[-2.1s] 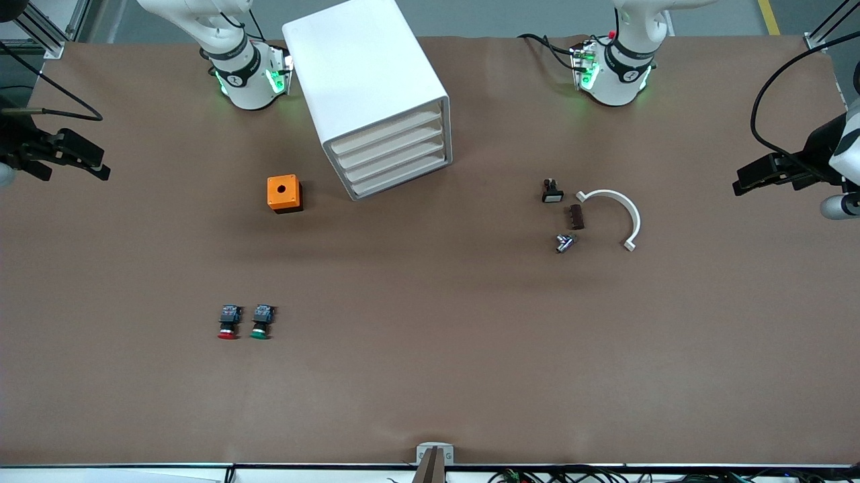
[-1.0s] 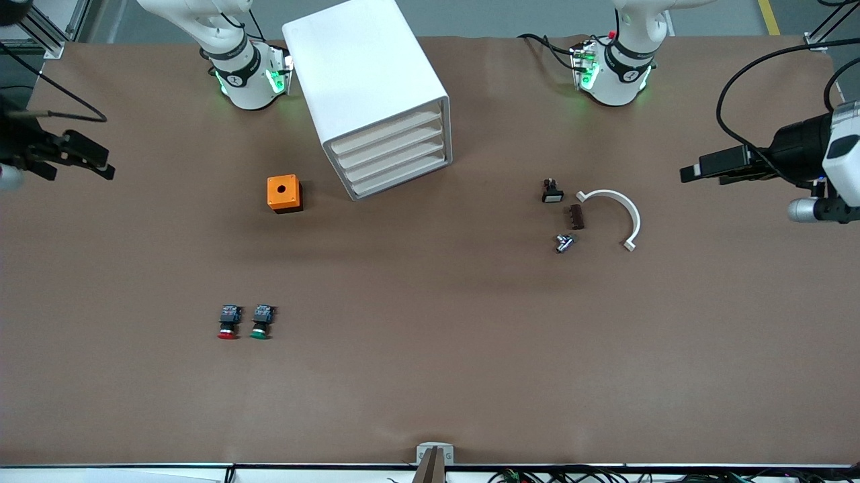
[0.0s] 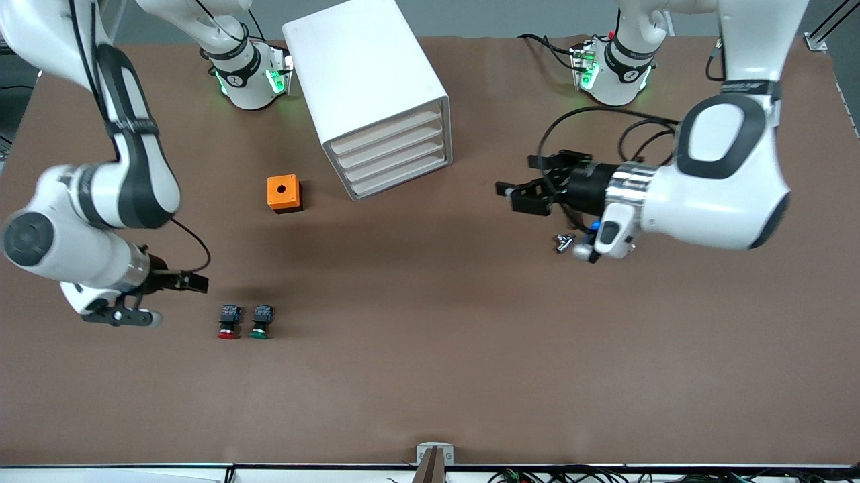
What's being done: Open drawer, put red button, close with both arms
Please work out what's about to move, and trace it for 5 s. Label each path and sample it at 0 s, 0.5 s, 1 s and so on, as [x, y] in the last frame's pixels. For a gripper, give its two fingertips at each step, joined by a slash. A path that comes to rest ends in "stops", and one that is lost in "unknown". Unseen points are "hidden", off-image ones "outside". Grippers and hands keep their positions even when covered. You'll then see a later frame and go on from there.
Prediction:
red push button: [230, 321] [230, 321] [230, 321] [230, 321] [228, 320] [226, 317] [231, 289] [236, 261] [260, 240] [284, 220] [294, 218]
white cabinet drawer: [370, 89] [370, 89] [370, 89] [370, 89] [370, 89] [370, 89] [370, 89] [370, 89] [374, 98] [377, 107] [393, 141]
robot's left gripper: [497, 187]/[527, 162] [436, 222]/[458, 184] [426, 221]/[436, 183] [424, 194]/[428, 163] [426, 172]/[426, 147] [418, 154]/[416, 136] [414, 146]/[412, 133] [407, 131]/[405, 125] [405, 126]/[404, 124] [411, 137]/[411, 135] [427, 165]/[427, 163]
robot's right gripper: [163, 286]/[203, 289] [195, 304]/[230, 310] [207, 306]/[241, 312] [217, 306]/[242, 310] [223, 307]/[237, 309] [220, 302]/[235, 305] [216, 280]/[232, 286] [244, 230]/[258, 241] [281, 197]/[294, 210] [298, 194]/[311, 207] [305, 196]/[317, 210]

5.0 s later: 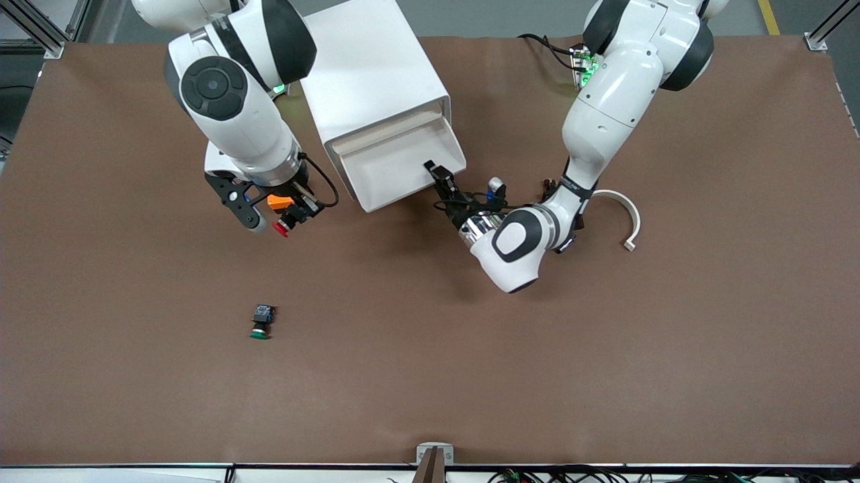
red push button: [289, 220] [356, 196] [400, 177] [421, 169] [425, 164] [425, 165] [425, 165] [425, 165] [425, 165] hidden hidden
white cabinet drawer: [392, 140] [398, 155] [399, 157] [399, 157] [399, 157] [399, 157] [399, 157] [399, 157] [399, 157] [398, 155] [393, 143]
robot's left gripper: [426, 163]/[426, 161] [438, 183]/[438, 180] [442, 196]/[442, 182] [457, 227]/[465, 199] [465, 248]/[485, 214] [467, 260]/[494, 232] [463, 278]/[494, 254] [446, 270]/[478, 248] [421, 245]/[454, 226] [403, 225]/[438, 210] [394, 212]/[428, 198]
robot's right gripper: [302, 196]/[315, 210] [370, 180]/[380, 193] [414, 158]/[423, 172] [436, 152]/[443, 166] [435, 147]/[443, 161] [434, 146]/[445, 161] [400, 145]/[428, 174] [279, 180]/[321, 202] [141, 211]/[189, 223] [74, 216]/[124, 222] [59, 217]/[110, 220]

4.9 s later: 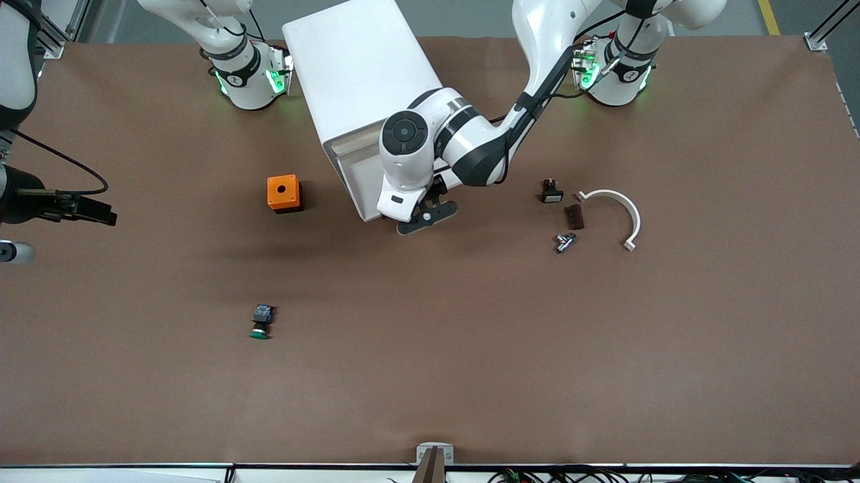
white cabinet drawer: [395, 148] [387, 128] [378, 108] [370, 89] stops
robot's left gripper: [396, 215]/[430, 200] [385, 200]/[419, 185] [375, 185]/[407, 168] [369, 177]/[399, 157] [368, 174]/[396, 154] [371, 188]/[400, 166] [414, 206]/[447, 180] [531, 163]/[573, 145] [670, 149]/[715, 138] [714, 158]/[760, 147] [716, 184]/[762, 172]
robot's right gripper: [62, 216]/[113, 220] [56, 204]/[107, 207] [51, 181]/[103, 184] [52, 180]/[105, 182] [63, 182]/[117, 183] [65, 187]/[118, 188] [70, 177]/[122, 178] [67, 174]/[120, 175] [65, 169]/[118, 169] stops

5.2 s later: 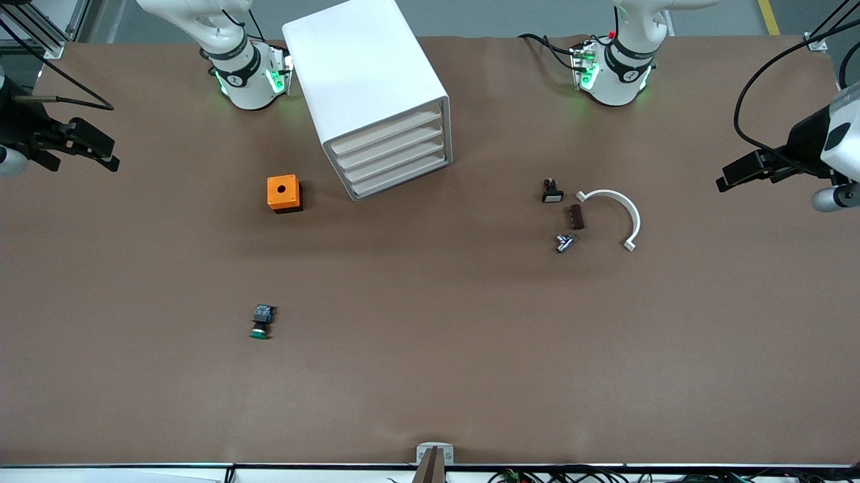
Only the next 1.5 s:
robot's left gripper: [720, 188]/[768, 180] [741, 211]/[794, 205] [745, 221]/[799, 215] [742, 214]/[796, 208]

